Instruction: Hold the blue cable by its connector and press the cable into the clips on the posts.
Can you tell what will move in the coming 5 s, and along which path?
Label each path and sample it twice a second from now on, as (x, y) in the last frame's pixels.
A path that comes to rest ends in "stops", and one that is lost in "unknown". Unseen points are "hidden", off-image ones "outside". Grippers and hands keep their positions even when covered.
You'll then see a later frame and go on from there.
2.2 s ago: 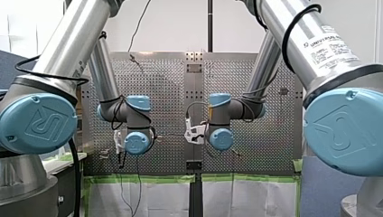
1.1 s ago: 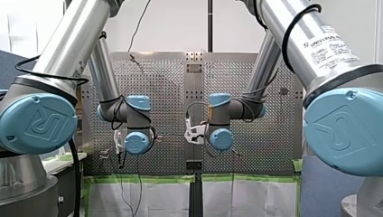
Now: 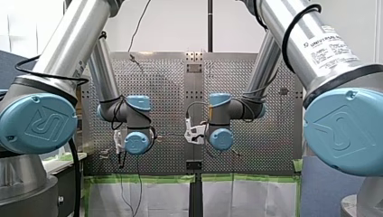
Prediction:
blue cable: (139, 158) (139, 158) (139, 158) (136, 158) (133, 159) (129, 159) (128, 161) (127, 160) (127, 158) (129, 151) (132, 139)
robot's left gripper: (151, 132) (151, 132) (151, 132) (151, 132) (150, 133) (146, 144) (146, 144) (146, 144) (143, 138) (146, 122) (143, 103)
robot's right gripper: (204, 129) (204, 129) (204, 129) (204, 129) (204, 129) (204, 129) (203, 137) (206, 158) (200, 150) (191, 125) (188, 100)

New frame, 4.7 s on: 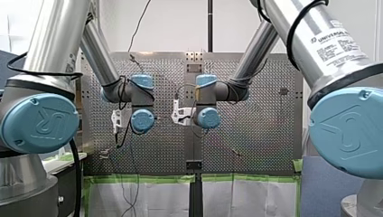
blue cable: (131, 147) (133, 134) (124, 124) (121, 121) (119, 118) (117, 114) (112, 111) (106, 110) stops
robot's left gripper: (145, 115) (143, 95) (136, 80) (129, 70) (127, 67) (123, 56) (118, 58) (119, 59) (120, 60) (120, 64) (120, 64)
robot's right gripper: (189, 115) (188, 89) (188, 66) (180, 71) (174, 60) (172, 55) (172, 56) (175, 56) (178, 57) (181, 61) (184, 60)

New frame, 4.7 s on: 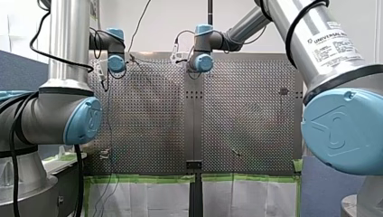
blue cable: (108, 110) (108, 110) (108, 110) (111, 111) (116, 112) (121, 112) stops
robot's left gripper: (121, 65) (119, 62) (121, 65) (121, 67) (121, 71) (123, 74) (124, 66) (125, 49) (128, 59) stops

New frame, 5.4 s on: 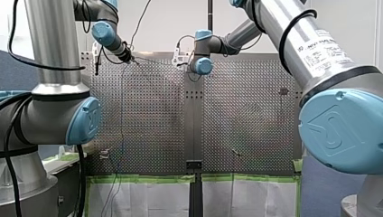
blue cable: (121, 112) (121, 112) (121, 112) (121, 112) (121, 112) (121, 112) (119, 112) (117, 110) (117, 105) (116, 98) (118, 91)
robot's left gripper: (128, 57) (137, 52) (143, 56) (146, 58) (145, 58) (145, 59) (143, 59) (145, 62) (152, 74) (163, 93) (170, 111)
robot's right gripper: (184, 65) (183, 65) (183, 65) (183, 65) (182, 65) (183, 65) (183, 66) (185, 71) (192, 83) (198, 93) (204, 101)

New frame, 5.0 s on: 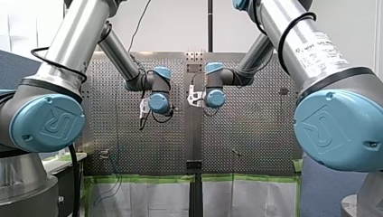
blue cable: (118, 91) (118, 83) (121, 77) (126, 73) (132, 73) (138, 76) (143, 80) (144, 81) (145, 82) stops
robot's left gripper: (170, 111) (177, 123) (178, 134) (181, 145) (187, 149) (199, 160) (210, 169) (221, 162) (224, 170) (227, 165) (230, 154)
robot's right gripper: (204, 101) (213, 116) (220, 142) (233, 165) (246, 171) (254, 165) (262, 160) (261, 158) (261, 156) (262, 154) (265, 150)

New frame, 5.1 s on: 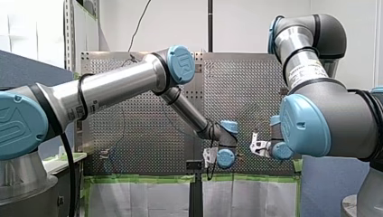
robot's left gripper: (231, 151) (232, 150) (229, 152) (235, 155) (248, 151) (238, 156) (234, 154) (232, 154) (227, 150) (227, 159) (225, 159)

